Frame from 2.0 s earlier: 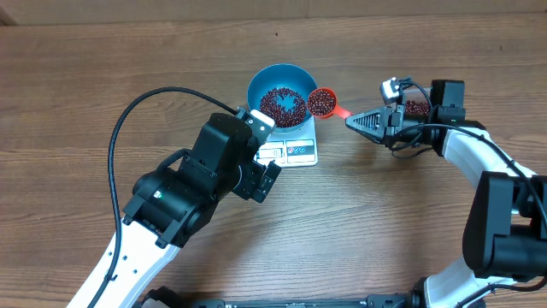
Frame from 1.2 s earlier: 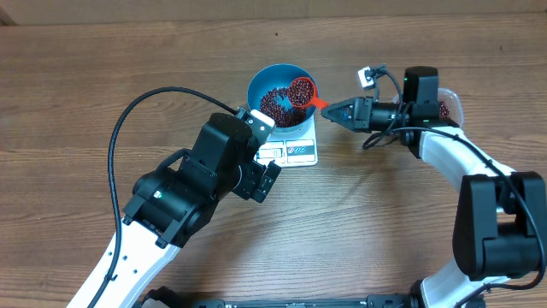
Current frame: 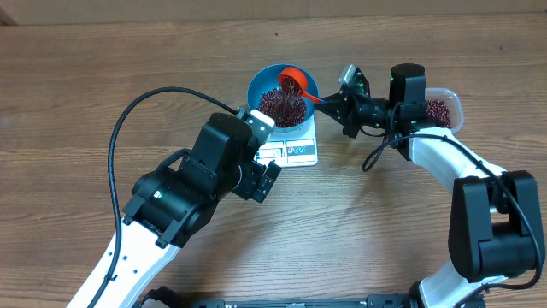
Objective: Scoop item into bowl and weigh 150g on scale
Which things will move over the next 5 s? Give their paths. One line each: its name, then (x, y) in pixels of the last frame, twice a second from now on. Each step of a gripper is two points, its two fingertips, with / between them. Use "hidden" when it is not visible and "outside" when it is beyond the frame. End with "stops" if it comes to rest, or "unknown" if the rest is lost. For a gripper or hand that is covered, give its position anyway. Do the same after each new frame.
red measuring scoop: (298, 85) (325, 69) (352, 52) (388, 57) (431, 91) (434, 110) (436, 113) (440, 113) (438, 115) (426, 117) (418, 118)
robot's right gripper: (318, 101)/(318, 101) (319, 92)/(319, 92) (336, 74)/(336, 74) (425, 81)/(425, 81) (438, 113)/(438, 113) (434, 133)/(434, 133) (441, 129)/(441, 129) (447, 132)/(447, 132) (439, 136)/(439, 136) (423, 136)/(423, 136) (414, 136)/(414, 136)

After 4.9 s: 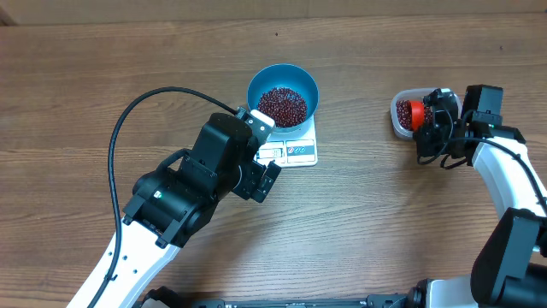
red measuring scoop: (419, 117) (415, 119) (420, 121) (423, 120) (426, 115) (417, 105) (389, 101) (353, 102) (331, 97) (309, 89) (302, 87)
robot's right gripper: (415, 136)/(415, 136) (408, 137)/(408, 137) (416, 140)/(416, 140) (427, 141)/(427, 141) (429, 133)/(429, 133) (428, 125)/(428, 125) (392, 124)/(392, 124) (367, 123)/(367, 123) (345, 116)/(345, 116) (321, 107)/(321, 107) (317, 106)/(317, 106)

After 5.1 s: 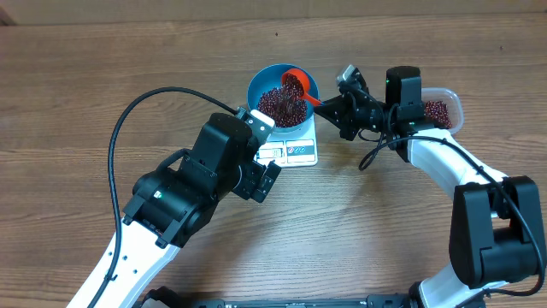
red measuring scoop: (300, 86) (296, 84) (328, 72) (368, 59) (412, 59) (451, 101) (446, 112) (445, 113) (438, 115) (433, 117) (438, 115)
robot's right gripper: (318, 106)/(318, 106) (317, 98)/(317, 98) (321, 85)/(321, 85) (339, 76)/(339, 76) (432, 88)/(432, 88) (452, 124)/(452, 124) (442, 135)/(442, 135) (446, 135)/(446, 135) (436, 137)/(436, 137) (431, 140)/(431, 140) (438, 136)/(438, 136)

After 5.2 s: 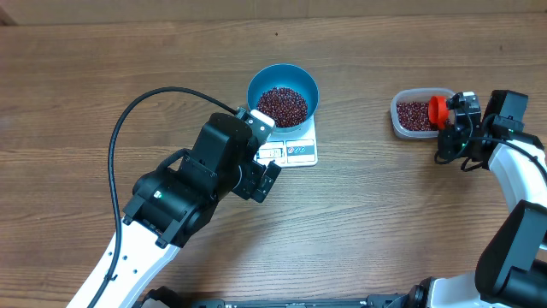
red measuring scoop: (439, 114) (426, 113) (422, 111) (423, 108) (421, 110) (418, 110) (417, 110) (414, 114) (414, 117) (418, 120) (421, 120)
robot's right gripper: (441, 138)/(441, 138) (427, 142)/(427, 142) (425, 146)/(425, 146) (422, 145)/(431, 143) (426, 136)/(434, 134) (430, 130)/(430, 130) (429, 129)/(429, 129) (425, 129)/(429, 128) (423, 127)/(432, 126) (417, 127)/(431, 126) (420, 132)/(435, 139)

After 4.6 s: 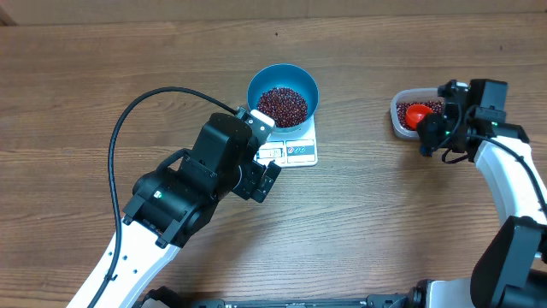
robot's right gripper: (419, 128)/(431, 129) (417, 133)/(431, 141) (415, 142)/(429, 150) (414, 143)/(427, 153) (413, 142)/(426, 152) (414, 143)/(424, 151) (417, 143)/(421, 147) (416, 141)/(424, 149) (407, 144)/(420, 158) (406, 136)/(411, 146) (406, 138)/(409, 143)

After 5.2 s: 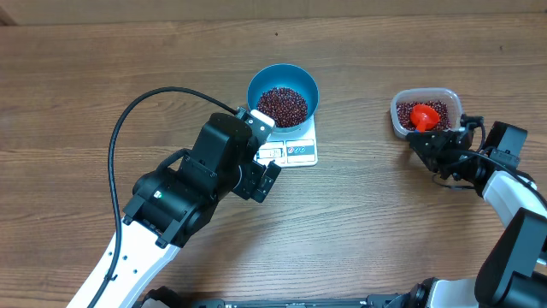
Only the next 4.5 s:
red measuring scoop: (423, 121) (431, 121) (434, 119) (435, 118) (436, 117) (440, 113) (442, 112) (435, 115) (433, 116) (416, 119)
robot's right gripper: (407, 137)/(410, 142) (432, 138)/(434, 143) (443, 134)/(445, 140) (446, 138)/(446, 138) (445, 137)/(445, 137) (466, 126)/(466, 126) (444, 125)/(444, 125) (450, 127)/(450, 127) (436, 133)/(436, 133) (425, 130)/(426, 130)

